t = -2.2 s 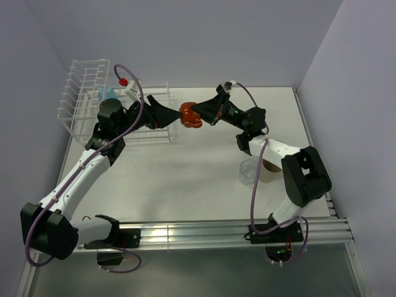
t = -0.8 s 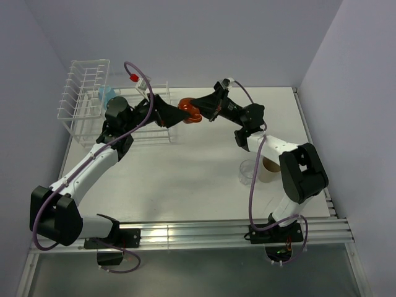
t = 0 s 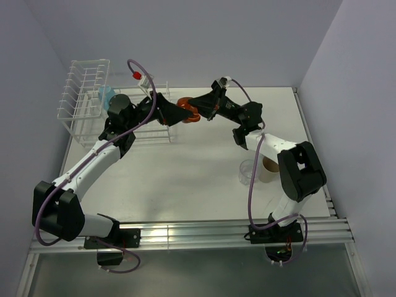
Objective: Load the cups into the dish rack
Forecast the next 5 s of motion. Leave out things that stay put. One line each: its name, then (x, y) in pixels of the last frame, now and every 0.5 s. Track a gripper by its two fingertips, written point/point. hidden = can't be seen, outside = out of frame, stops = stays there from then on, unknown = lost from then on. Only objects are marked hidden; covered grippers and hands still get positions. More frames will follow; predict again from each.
orange mug: (188, 110) (188, 110) (189, 112) (188, 114) (180, 112) (165, 96) (153, 89) (146, 97) (140, 103) (137, 105) (136, 105)
robot's left gripper: (184, 109)/(192, 113) (186, 109)/(192, 112) (186, 112)/(193, 114) (185, 114)/(192, 115) (176, 113)/(183, 112) (160, 101)/(170, 97) (143, 92)/(159, 85) (136, 100)/(154, 95) (131, 107)/(147, 102) (128, 109)/(144, 104) (126, 108)/(143, 103)
robot's right gripper: (187, 101)/(187, 102) (187, 101)/(187, 101) (187, 102)/(185, 105) (189, 106)/(187, 109) (193, 105)/(194, 107) (200, 108)/(203, 110) (206, 113)/(210, 116) (205, 117)/(209, 119) (205, 118)/(209, 120) (203, 120)/(207, 122) (202, 120)/(206, 122)

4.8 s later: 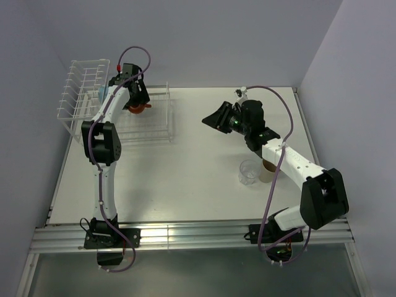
orange mug: (137, 106) (135, 106) (135, 106) (134, 107) hidden hidden (132, 104) (131, 102) (129, 101) stops
robot's left gripper: (127, 109)/(144, 104) (125, 107)/(141, 102) (124, 111)/(142, 105) (125, 113)/(143, 108) (127, 106)/(146, 101) (137, 114)/(151, 110) (136, 108)/(148, 104) (132, 107)/(144, 104) (129, 107)/(141, 103) (127, 107)/(140, 103) (128, 99)/(143, 95)

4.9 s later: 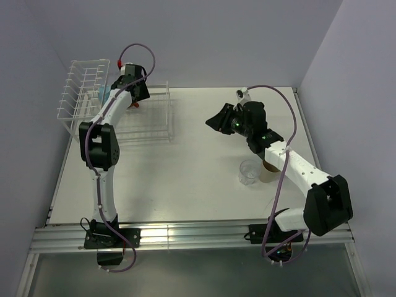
clear glass: (249, 172) (249, 172) (249, 172) (249, 172) (248, 172) (220, 143) (191, 127) (188, 120) (191, 117) (191, 117) (181, 108)
robot's left gripper: (128, 102)/(143, 97) (137, 97)/(155, 92) (145, 102)/(166, 98) (146, 108)/(167, 104) (147, 111)/(168, 107) (157, 112)/(173, 107) (173, 117)/(178, 113) (185, 123)/(189, 120) (185, 123)/(189, 120) (186, 123)/(189, 120) (175, 117)/(181, 113)
robot's right gripper: (207, 122)/(210, 123) (220, 130)/(225, 131) (234, 165)/(240, 165) (237, 168)/(244, 169) (240, 170)/(240, 170) (219, 142)/(219, 142) (192, 120)/(192, 120) (191, 112)/(191, 112) (195, 109)/(195, 109) (196, 110)/(196, 110) (206, 108)/(209, 111)

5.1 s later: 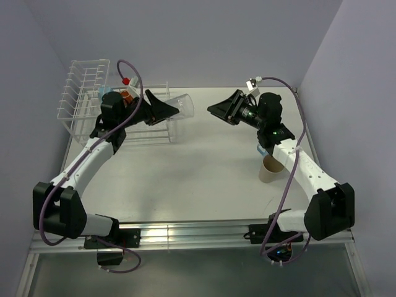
clear glass: (179, 107) (147, 75) (146, 85) (147, 93) (145, 92) (145, 94) (145, 94) (145, 95) (144, 96) (144, 97) hidden
robot's left gripper: (172, 114)/(178, 110) (138, 81)/(153, 75) (134, 95)/(151, 91) (136, 100)/(152, 98) (134, 99)/(150, 96) (137, 101)/(152, 98) (137, 101)/(152, 98) (135, 101)/(153, 98) (136, 103)/(154, 101) (130, 87)/(149, 84) (144, 92)/(166, 89)
robot's right gripper: (209, 108)/(212, 111) (222, 113)/(228, 116) (221, 119)/(228, 121) (218, 123)/(225, 125) (217, 125)/(223, 127) (216, 126)/(223, 128) (216, 126)/(222, 128) (216, 126)/(222, 128) (215, 127)/(222, 129) (222, 129)/(229, 131) (250, 141)/(262, 144)

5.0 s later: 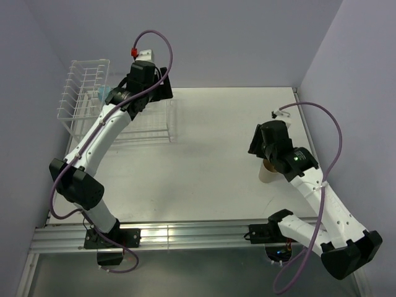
tall beige cup: (270, 169) (270, 169) (270, 169) (269, 170) (228, 133) (194, 117) (189, 108) (190, 104) (191, 106) (186, 100) (167, 79)
robot's left gripper: (147, 93)/(168, 90) (149, 99)/(170, 97) (151, 102)/(171, 99) (153, 109)/(173, 107) (156, 106)/(172, 102) (176, 110)/(183, 108) (179, 113)/(183, 112) (179, 113)/(182, 113) (178, 111)/(182, 110) (178, 110)/(181, 108) (151, 78)/(162, 74)
robot's right gripper: (252, 145)/(264, 148) (259, 156)/(269, 159) (262, 160)/(269, 163) (260, 162)/(260, 162) (228, 125)/(228, 125) (201, 105)/(201, 105) (198, 98)/(198, 98) (202, 95)/(202, 95) (202, 98)/(202, 98) (202, 99)/(201, 100) (212, 98)/(213, 100)

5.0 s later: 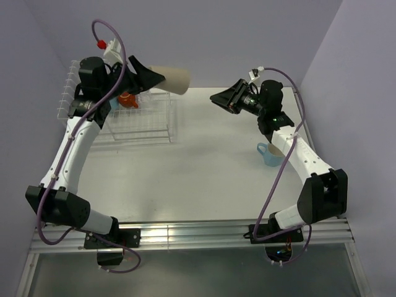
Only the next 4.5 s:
tall beige cup: (168, 79) (153, 76) (151, 82) (154, 84) (156, 84) (158, 91) (160, 94) stops
robot's left gripper: (154, 81)/(164, 77) (138, 75)/(153, 70) (139, 81)/(154, 77) (145, 84)/(160, 81) (146, 82)/(161, 79) (149, 89)/(163, 87) (151, 93)/(165, 91) (150, 92)/(164, 90) (148, 93)/(164, 91) (147, 93)/(164, 92)
robot's right gripper: (211, 97)/(212, 100) (216, 106)/(219, 108) (216, 110)/(219, 111) (216, 113)/(219, 115) (216, 114)/(218, 116) (215, 116)/(218, 117) stops

